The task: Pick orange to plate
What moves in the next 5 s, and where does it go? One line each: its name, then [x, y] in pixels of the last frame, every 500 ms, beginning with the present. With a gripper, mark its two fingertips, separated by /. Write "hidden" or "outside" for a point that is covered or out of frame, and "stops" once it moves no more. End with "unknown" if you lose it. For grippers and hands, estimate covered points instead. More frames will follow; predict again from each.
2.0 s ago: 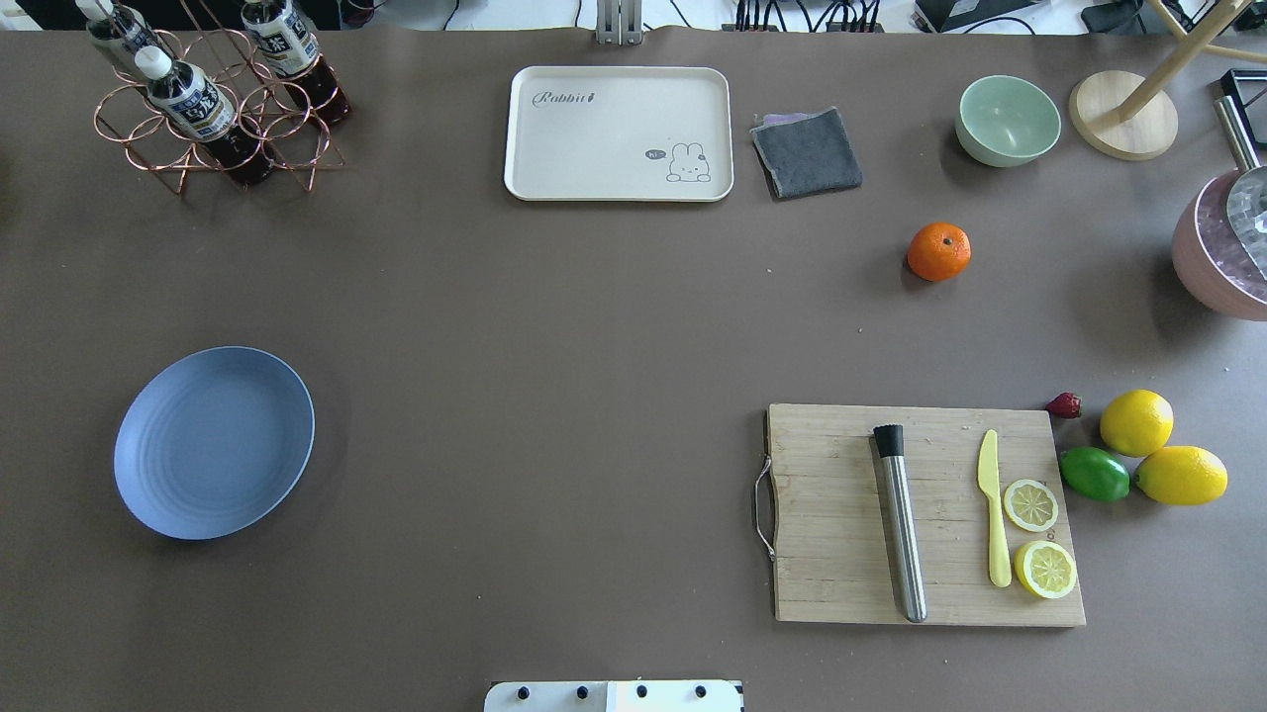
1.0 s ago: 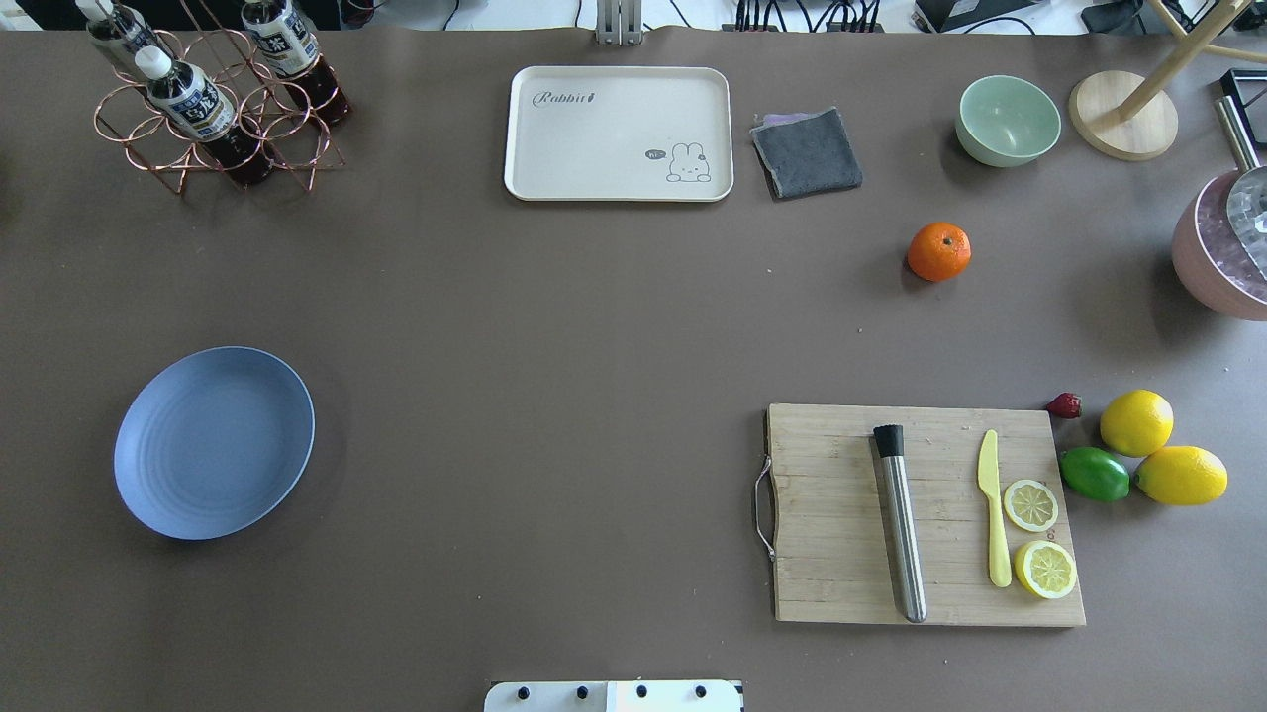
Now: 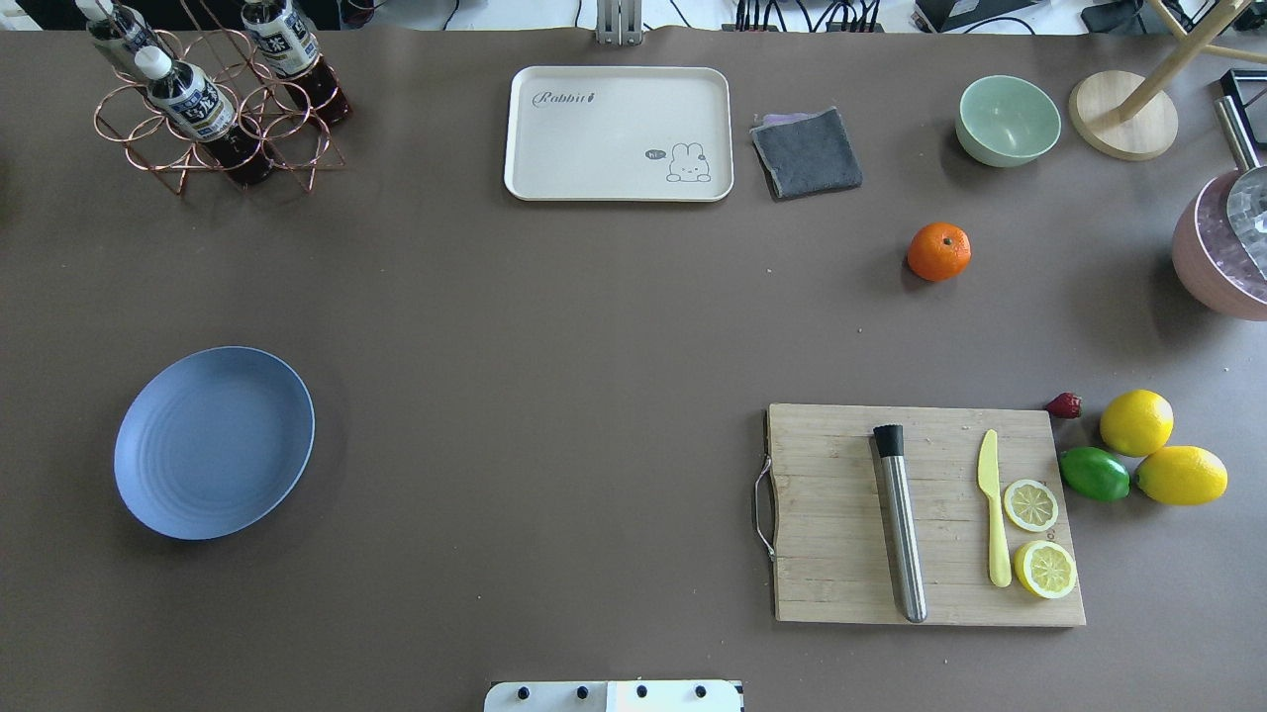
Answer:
blue plate: [214, 443] [214, 443] [214, 443] [214, 443] [214, 443] [214, 443] [270, 415] [399, 354] [576, 344] [631, 401] [631, 409]
robot's left gripper: outside outside outside [53, 373]/[110, 380] [100, 412]/[152, 421] [132, 427]/[165, 434] [184, 411]/[187, 411] [316, 337]/[318, 337] [486, 348]/[490, 347] [544, 399]/[548, 398] [521, 405]/[565, 401]
robot's right gripper: outside outside [1244, 241]/outside [1124, 257]/[1206, 260] [1098, 266]/[1179, 269] [1094, 268]/[1175, 271] [1087, 268]/[1167, 270] [1032, 234]/[1108, 235] [976, 224]/[1050, 226] [931, 232]/[1003, 234] [913, 229]/[983, 229]

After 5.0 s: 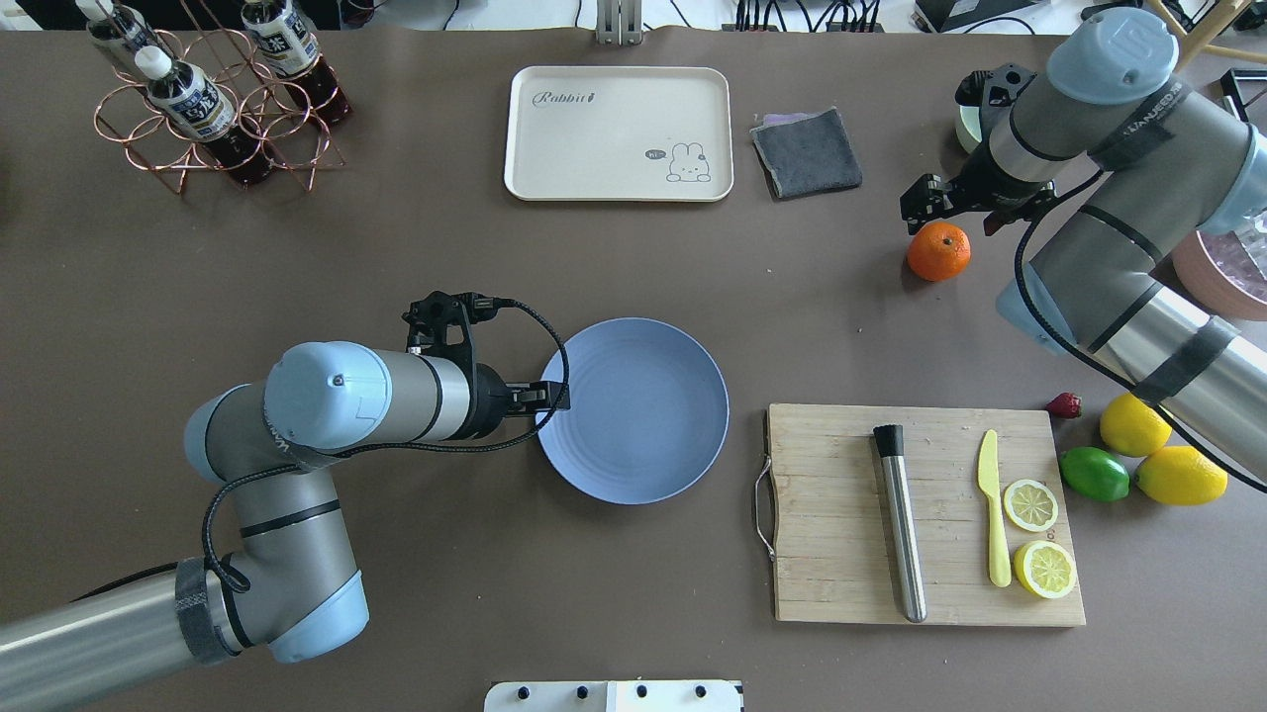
orange: [938, 251] [938, 251] [938, 251] [942, 251] [942, 251] [908, 236] [847, 241] [742, 324] [641, 388] [636, 403] [637, 403]
robot's left gripper: [521, 405]/[565, 401] [507, 403]/[572, 397] [507, 400]/[572, 393] [478, 379]/[542, 374] [285, 292]/[347, 292] outside/[24, 229] outside outside outside stops
robot's right gripper: [913, 229]/[983, 229] [916, 234]/[985, 234] [914, 242]/[983, 241] [912, 252]/[976, 250] [914, 255]/[968, 254] [878, 236]/[933, 239] [818, 240]/[874, 249] [709, 320]/[769, 331] [614, 382]/[674, 393] [608, 403]/[665, 412] [597, 402]/[667, 412]

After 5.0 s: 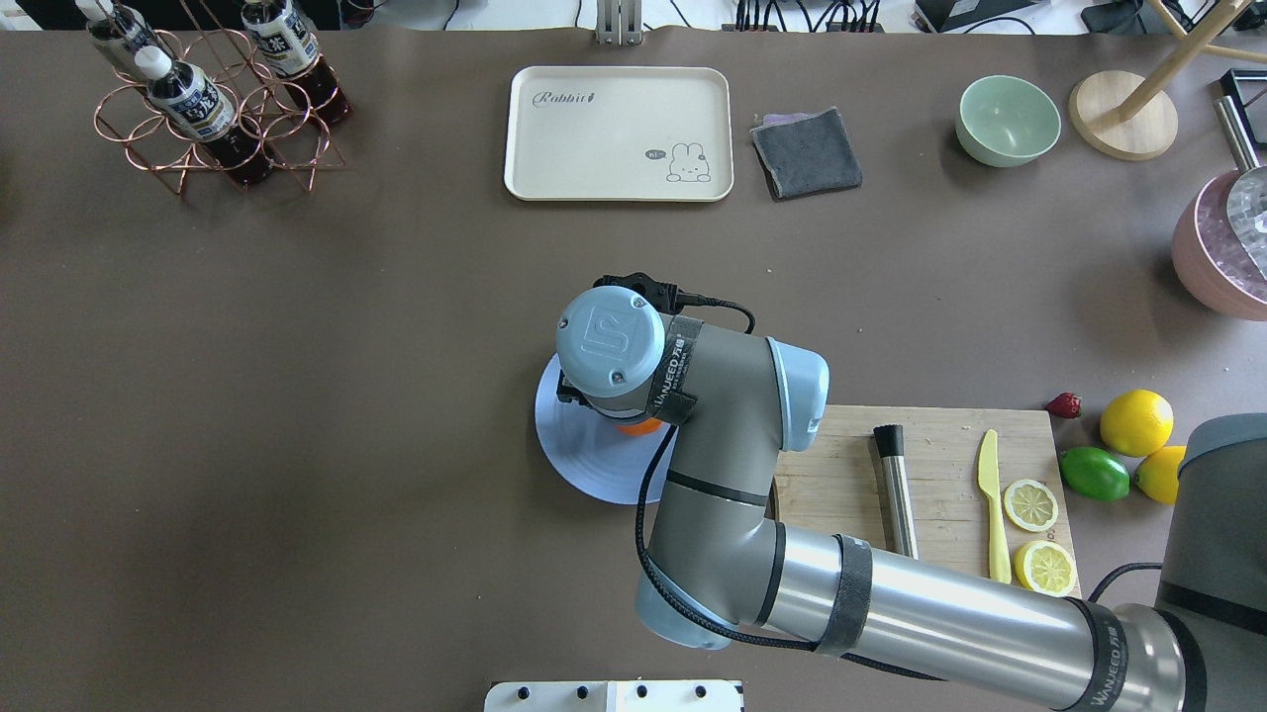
robot's right gripper: [597, 402]/[667, 412] [607, 334]/[683, 345] [852, 205]/[930, 199] [1186, 200]/[1262, 178] outside outside outside outside stops

